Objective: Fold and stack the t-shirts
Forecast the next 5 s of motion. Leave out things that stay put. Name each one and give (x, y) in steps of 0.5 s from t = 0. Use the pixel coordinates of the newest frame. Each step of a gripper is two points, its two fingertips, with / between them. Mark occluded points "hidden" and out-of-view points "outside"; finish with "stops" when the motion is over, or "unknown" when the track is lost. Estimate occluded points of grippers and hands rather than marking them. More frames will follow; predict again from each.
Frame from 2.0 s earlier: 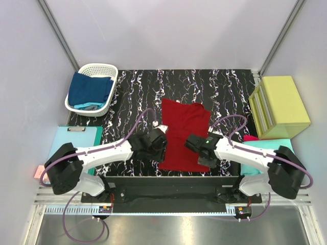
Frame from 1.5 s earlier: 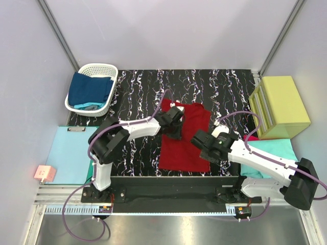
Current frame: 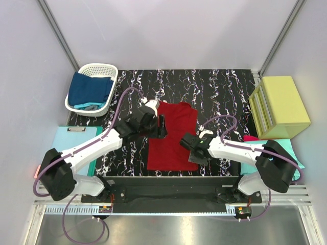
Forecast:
left gripper: (164, 137)/(157, 137) (162, 146)/(156, 146) (163, 148)/(156, 148) (163, 148)/(156, 148) (159, 153)/(153, 153) (150, 164)/(145, 164) (148, 169)/(143, 169) (151, 170)/(146, 170) stops

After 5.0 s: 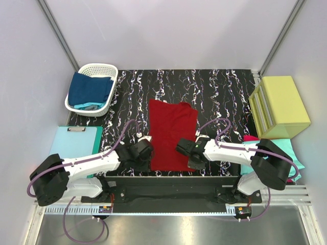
red t-shirt: (172, 136) (172, 136) (173, 135) (173, 133) (173, 129) (173, 125) (172, 121) (173, 116) (173, 113) stops
left gripper: (150, 170)/(147, 170) (149, 170)/(147, 170) (149, 167)/(147, 167) (150, 160)/(148, 160) (150, 145)/(148, 145) (150, 129)/(148, 129) (151, 113)/(149, 113) (152, 101)/(150, 101) (154, 94)/(151, 94) (157, 96)/(153, 96) (164, 103)/(158, 104)
right gripper: (189, 166)/(195, 168) (190, 167)/(194, 168) (192, 166)/(195, 167) (191, 161)/(194, 162) (189, 144)/(192, 145) (188, 128)/(190, 129) (186, 112)/(189, 113) (185, 102)/(187, 103) (184, 96)/(187, 97) (182, 99)/(187, 100) (180, 109)/(185, 110)

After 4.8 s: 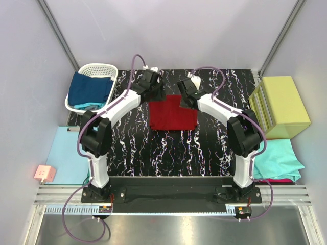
red t-shirt: (173, 112) (173, 113) (178, 125) (179, 136) stops
left gripper: (164, 100)/(158, 100) (164, 110)/(158, 110) (161, 127)/(155, 127) (162, 138)/(156, 138) (167, 126)/(161, 126) (168, 122)/(162, 122) (168, 118)/(162, 118) (168, 137)/(163, 137) (167, 142)/(162, 142) (168, 146)/(162, 145) (168, 134)/(162, 134)
right gripper: (181, 107)/(186, 108) (177, 113)/(183, 114) (182, 125)/(188, 126) (184, 135)/(190, 136) (180, 127)/(186, 128) (181, 124)/(187, 125) (184, 122)/(190, 123) (186, 142)/(192, 143) (186, 146)/(192, 146) (185, 148)/(191, 149) (186, 135)/(192, 137)

